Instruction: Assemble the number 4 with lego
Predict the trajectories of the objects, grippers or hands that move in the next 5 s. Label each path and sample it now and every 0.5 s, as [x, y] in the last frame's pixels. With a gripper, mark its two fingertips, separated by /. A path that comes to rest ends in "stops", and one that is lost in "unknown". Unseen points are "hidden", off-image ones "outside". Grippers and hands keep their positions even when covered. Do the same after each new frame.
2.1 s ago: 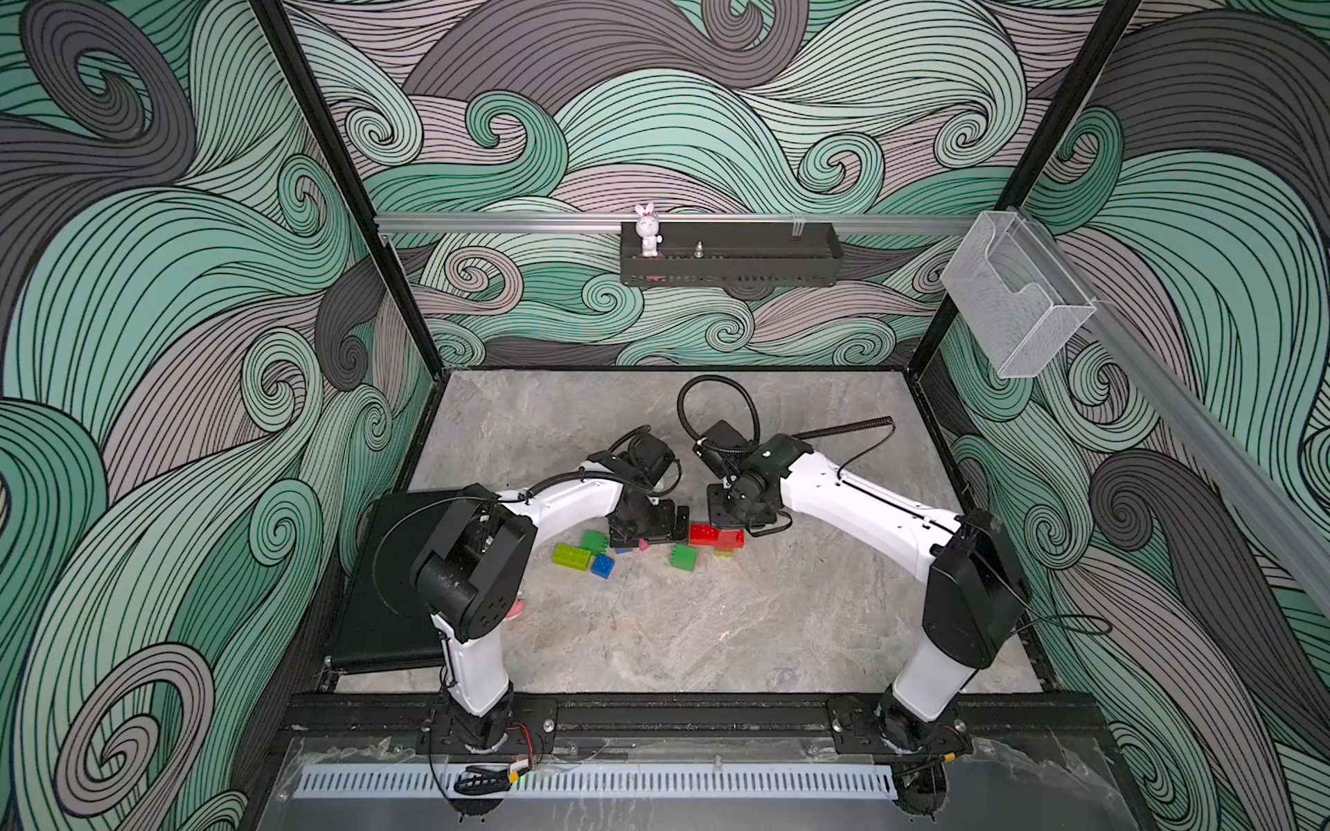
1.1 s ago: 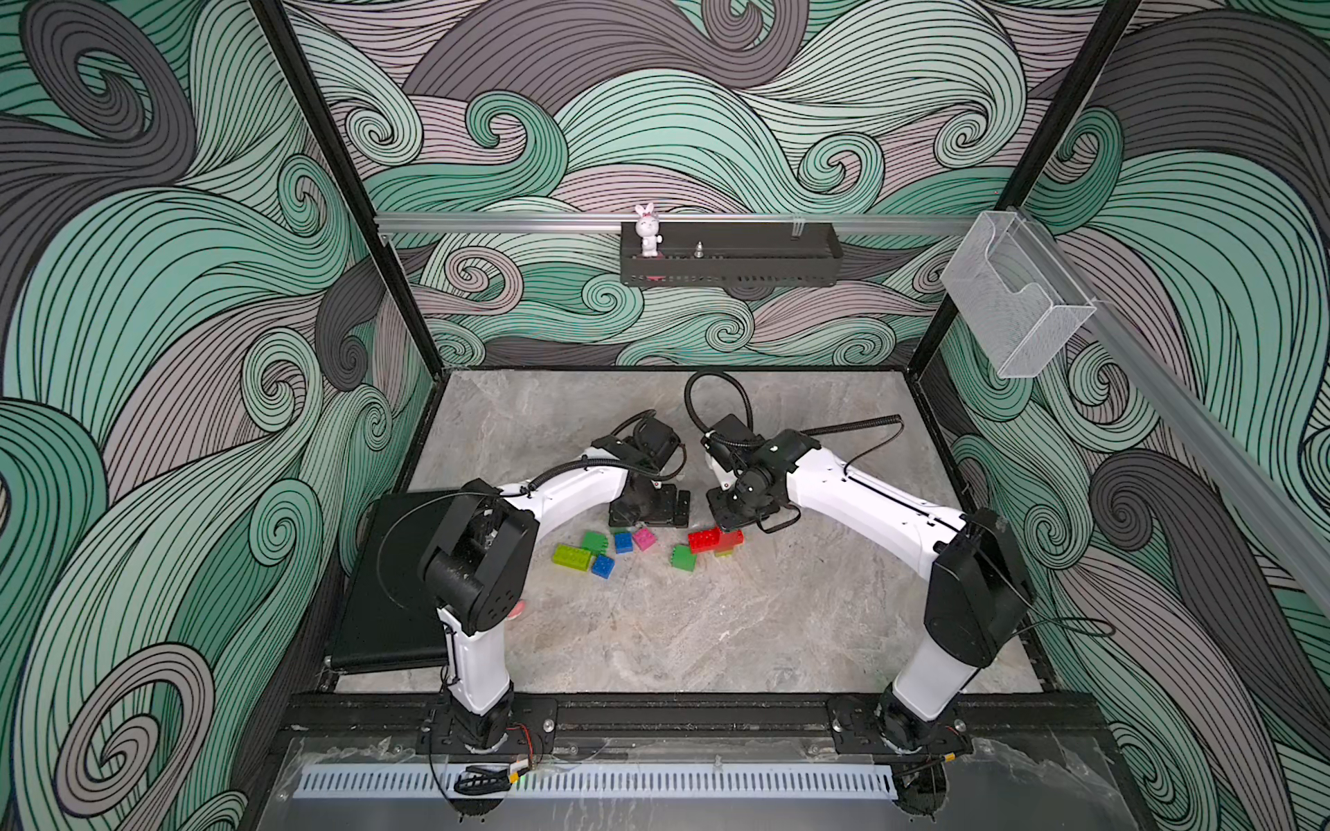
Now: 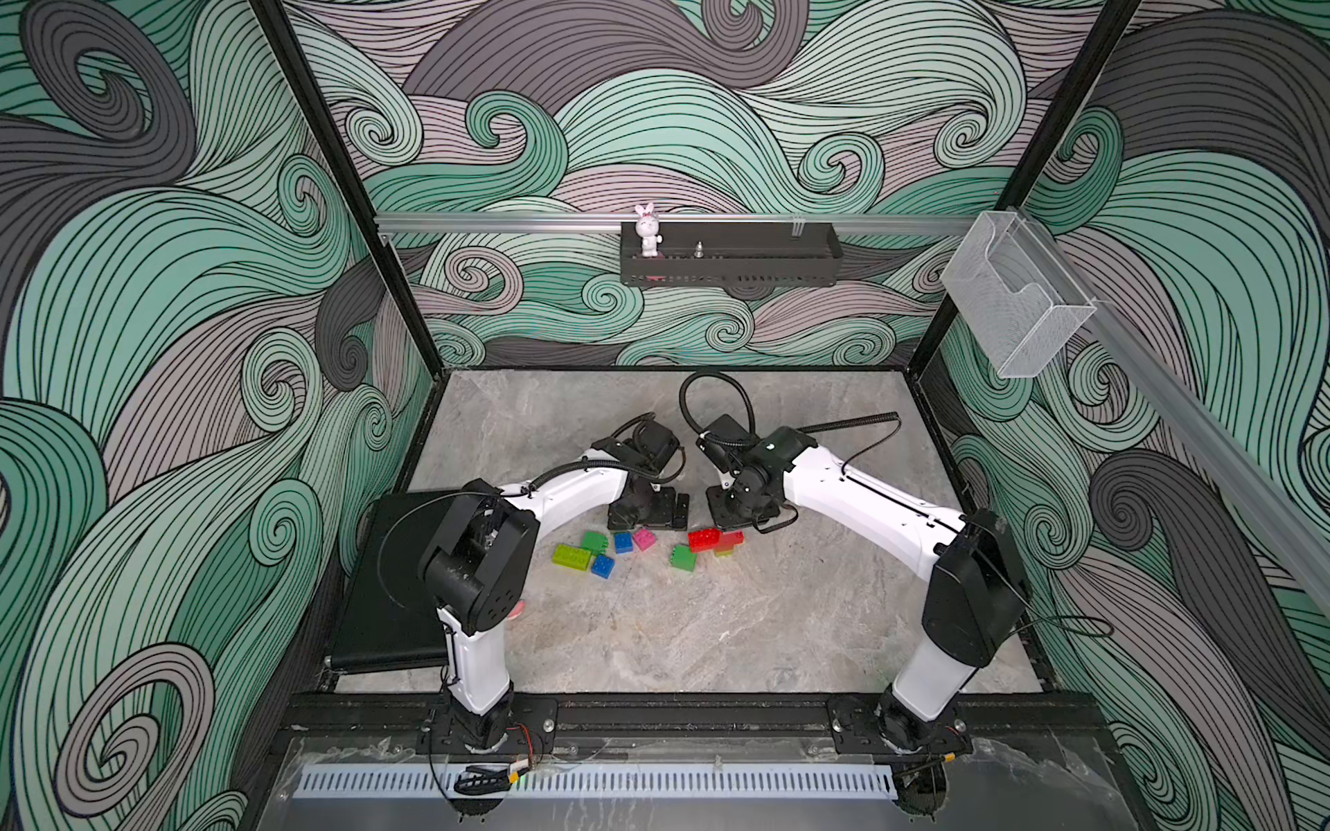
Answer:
robot's left gripper: [635, 527]/[684, 527] [634, 530]/[682, 530] [633, 530]/[682, 531] [633, 531]/[682, 531] [633, 533]/[682, 534] [632, 536]/[681, 536] [631, 538]/[680, 538] [619, 527]/[669, 528] [606, 529]/[656, 530] [598, 521]/[643, 522] [602, 518]/[632, 523]
robot's right gripper: [721, 522]/[737, 518] [720, 521]/[737, 517] [720, 521]/[737, 517] [719, 519]/[735, 516] [720, 522]/[737, 519] [719, 522]/[735, 518] [720, 525]/[736, 521] [721, 521]/[737, 518] [716, 528]/[741, 525] [704, 510]/[757, 504] [754, 498]/[810, 496]

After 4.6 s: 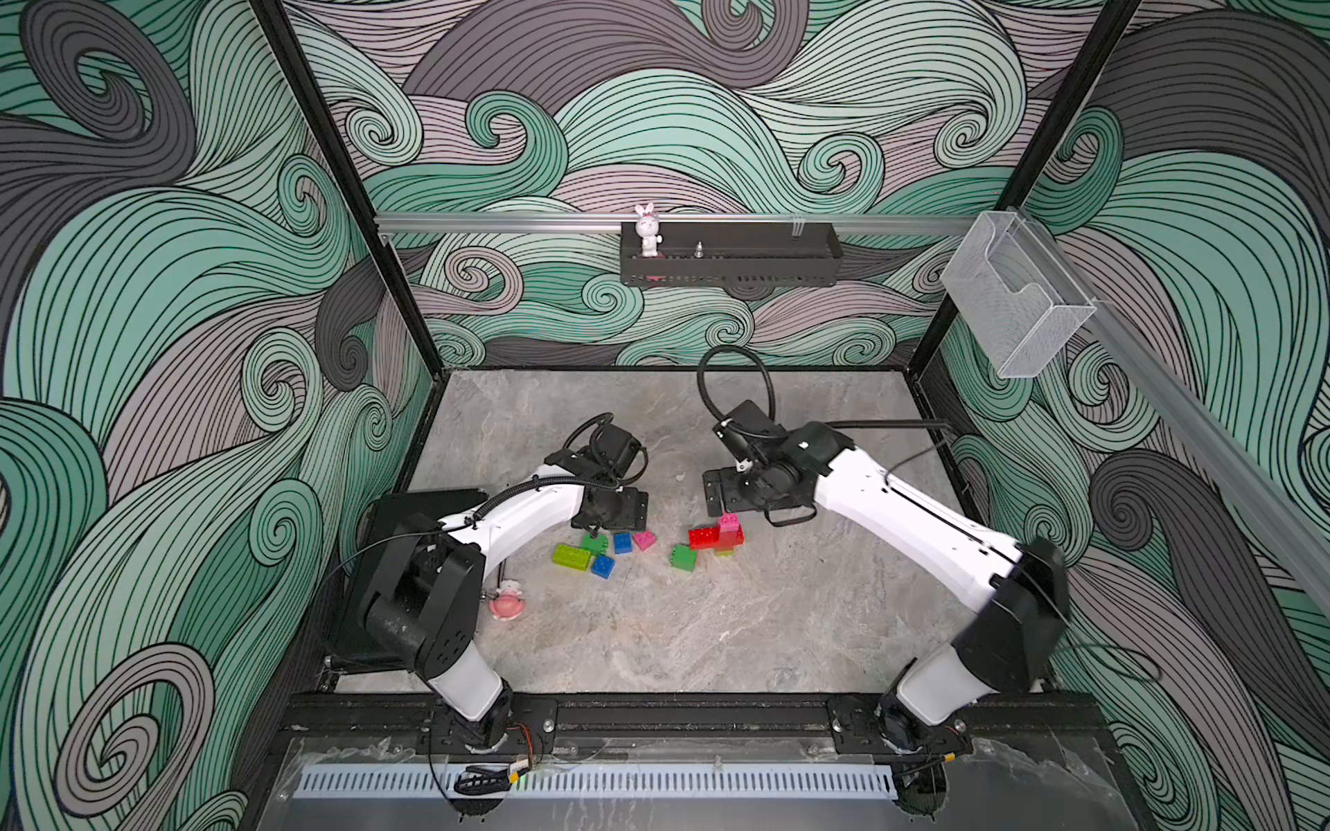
robot's left gripper: [598, 518]/[641, 520] [605, 517]/[632, 522] [612, 527]/[627, 530] [633, 505]/[648, 509] [638, 496]/[665, 509] [629, 498]/[664, 516] [639, 487]/[668, 504] [649, 492]/[666, 503] [648, 484]/[668, 496] [653, 488]/[671, 498] [653, 494]/[665, 501]
robot's right gripper: [712, 500]/[766, 494] [756, 498]/[811, 496] [739, 513]/[789, 507] [738, 521]/[787, 510] [744, 522]/[793, 508] [749, 533]/[798, 517] [746, 532]/[795, 514] [745, 533]/[793, 514] [745, 534]/[792, 514] [745, 533]/[793, 513] [731, 554]/[773, 530]

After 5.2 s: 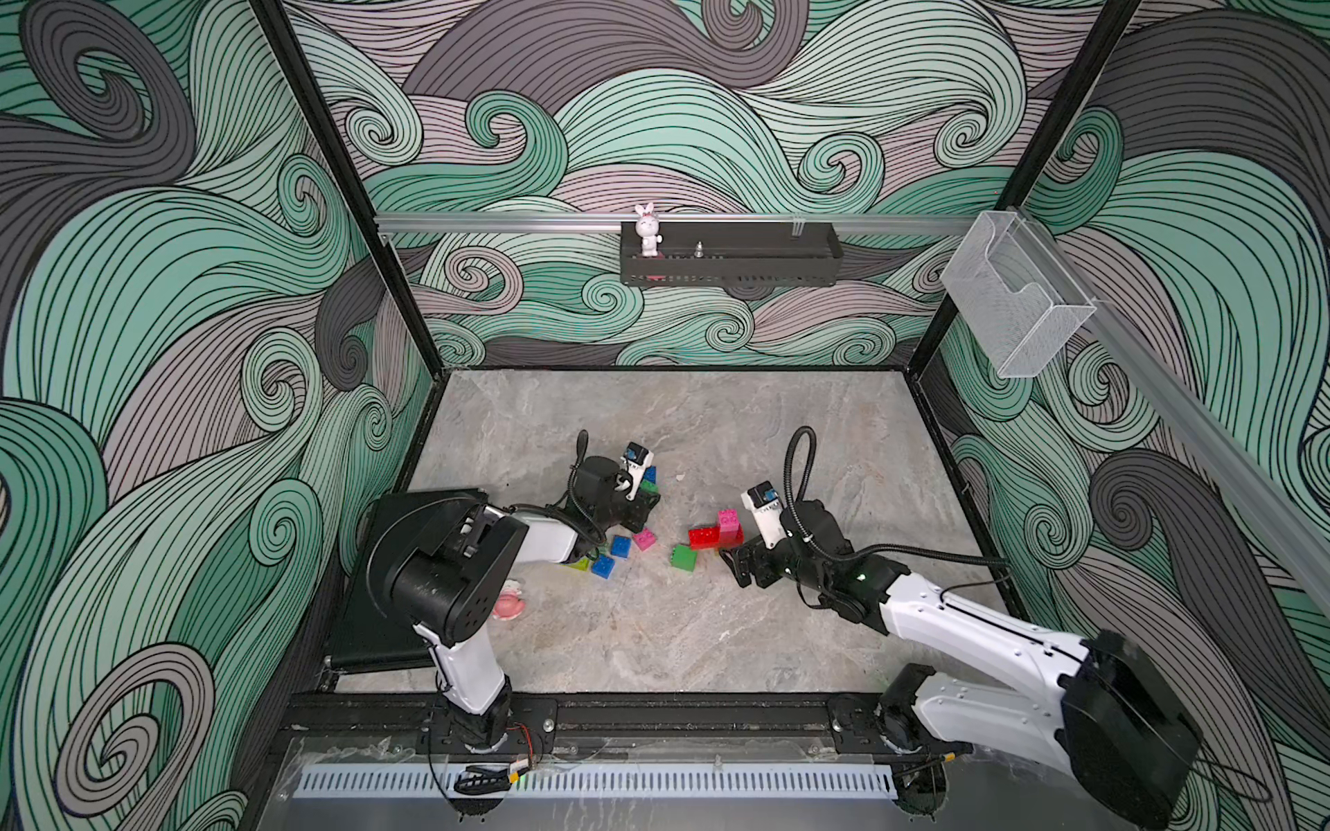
red lego assembly with pink and lime bricks: [717, 534] [717, 534] [720, 535] [715, 532] [704, 521] [700, 513] stops
green square lego brick: [648, 488] [632, 476] [627, 476] [635, 475] [654, 480] [666, 491] [671, 504] [678, 508] stops
robot's left gripper: [646, 491]/[658, 497] [631, 478]/[645, 481] [618, 485]/[632, 486] [626, 477]/[641, 479] [661, 483]/[672, 490] [669, 490]/[679, 502] [675, 509]/[683, 521] [680, 506]/[688, 518] stops
robot's right gripper: [720, 551]/[758, 529] [715, 536]/[746, 521] [715, 522]/[736, 512] [713, 523]/[726, 514] [698, 504]/[711, 495] stops

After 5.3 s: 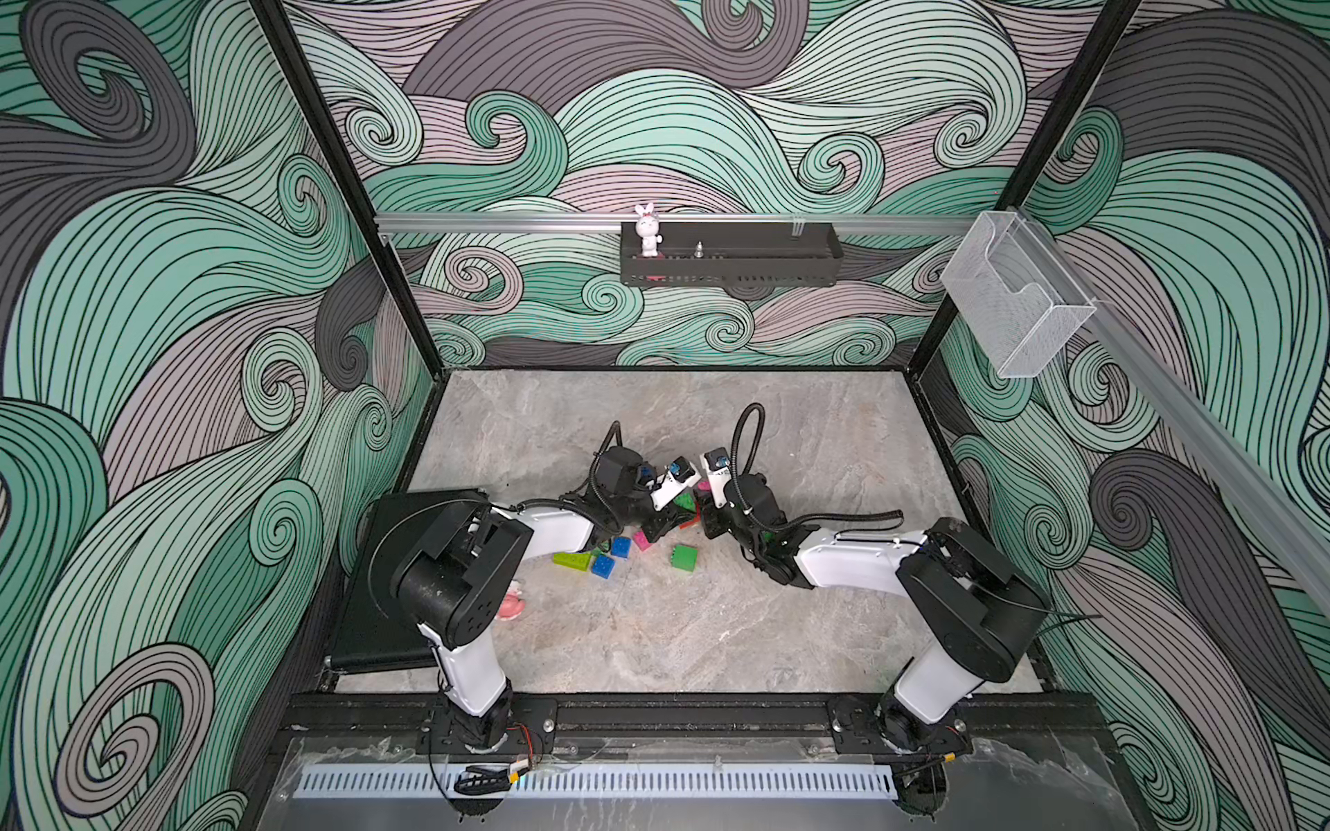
robot's left gripper: [686, 503]/[693, 516] [686, 502]/[693, 516] [684, 501]/[692, 515] [683, 502]/[690, 516] [683, 502]/[690, 515] [680, 500]/[691, 517] [662, 484]/[685, 504] [665, 491]/[682, 499] [673, 494]/[681, 498] stops

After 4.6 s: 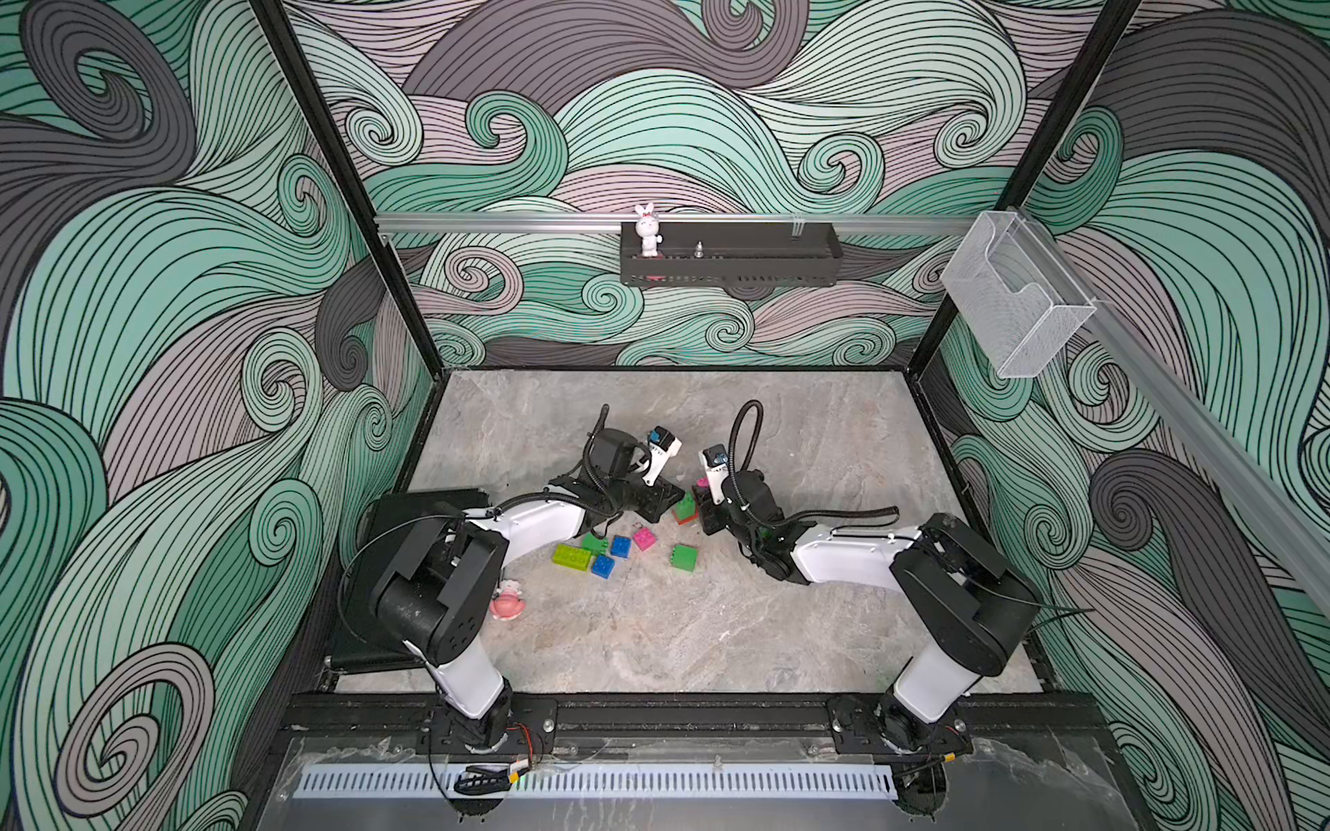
robot's left gripper: [677, 493]/[683, 497] [678, 493]/[683, 497] [666, 489]/[682, 502] [663, 523]/[677, 542] [670, 514]/[683, 532] [678, 504]/[691, 521] [684, 506]/[694, 521] [686, 505]/[695, 518] stops
robot's right gripper: [695, 491]/[709, 484] [695, 491]/[710, 484] [695, 490]/[710, 484] [695, 491]/[708, 484] [693, 492]/[706, 484] [692, 492]/[705, 484] [692, 492]/[705, 484] [692, 492]/[705, 484] [694, 492]/[708, 485] [711, 525]/[731, 512] [772, 503]/[821, 489]

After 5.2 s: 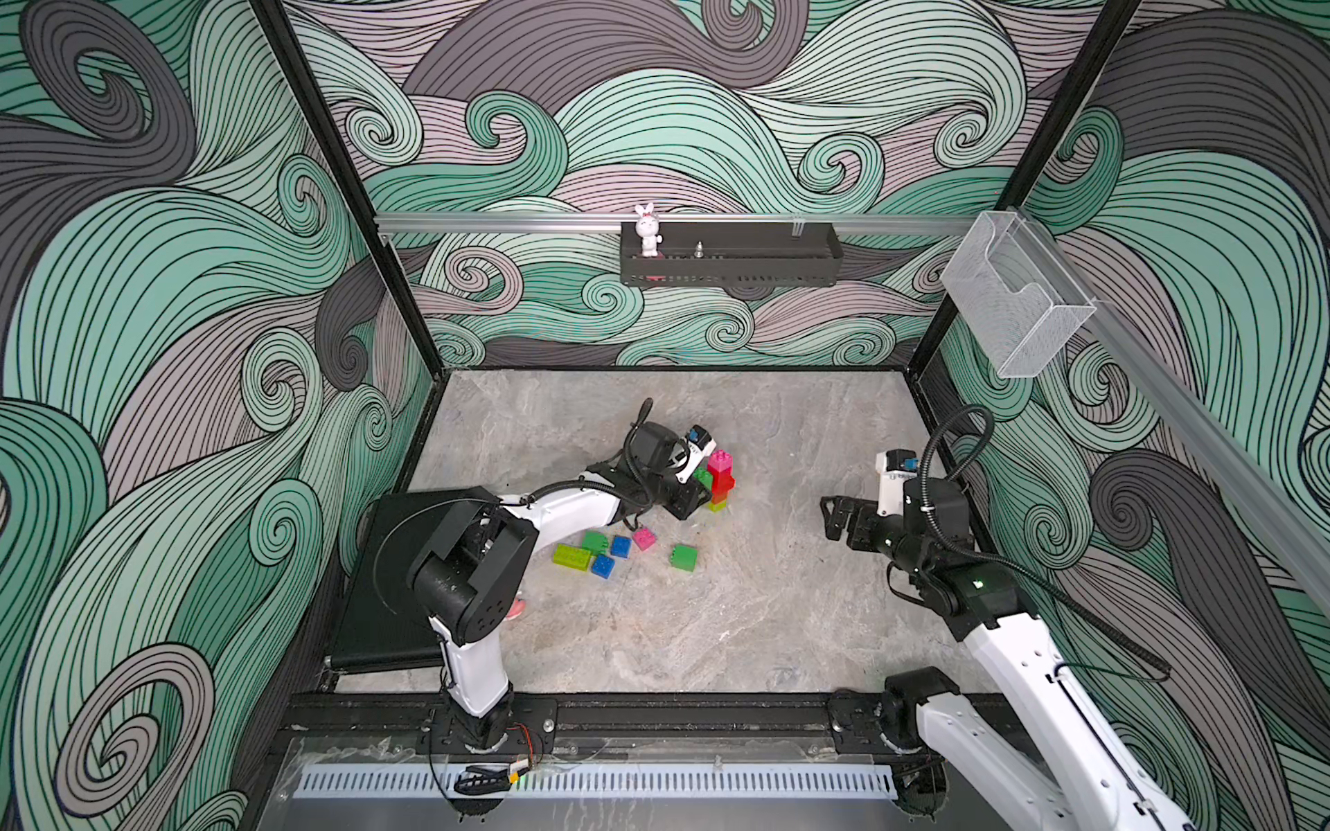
red lego assembly with pink and lime bricks: [717, 484] [733, 468] [752, 470] stops
green square lego brick: [702, 476] [716, 458] [732, 458] [736, 457] [734, 457] hidden hidden [734, 453] stops
long lime lego brick: [572, 557] [572, 557] [572, 557] [572, 557] [572, 557] [572, 557] [572, 557] [572, 557] [586, 562] [604, 568] [619, 573]
small blue lego brick: [603, 565] [603, 565] [603, 565] [603, 565] [603, 565] [603, 565] [603, 565] [603, 565] [616, 569] [634, 575] [648, 580]
robot's left gripper: [697, 487]/[709, 495] [719, 468]/[731, 469] [741, 476]/[750, 471] [747, 473]/[756, 466] [741, 475]/[755, 464] [735, 465]/[752, 453] [694, 466]/[719, 459] [565, 488]/[603, 485] [529, 537]/[579, 522] [567, 555]/[595, 545] [574, 543]/[609, 532]
robot's right gripper: [822, 501]/[873, 507] [828, 518]/[876, 539] [822, 515]/[867, 536] [821, 516]/[865, 537] [822, 515]/[867, 536] [828, 516]/[875, 538] [802, 525]/[846, 542] [703, 562]/[739, 543] [639, 567]/[665, 544] [655, 545]/[677, 529] [653, 544]/[674, 527]

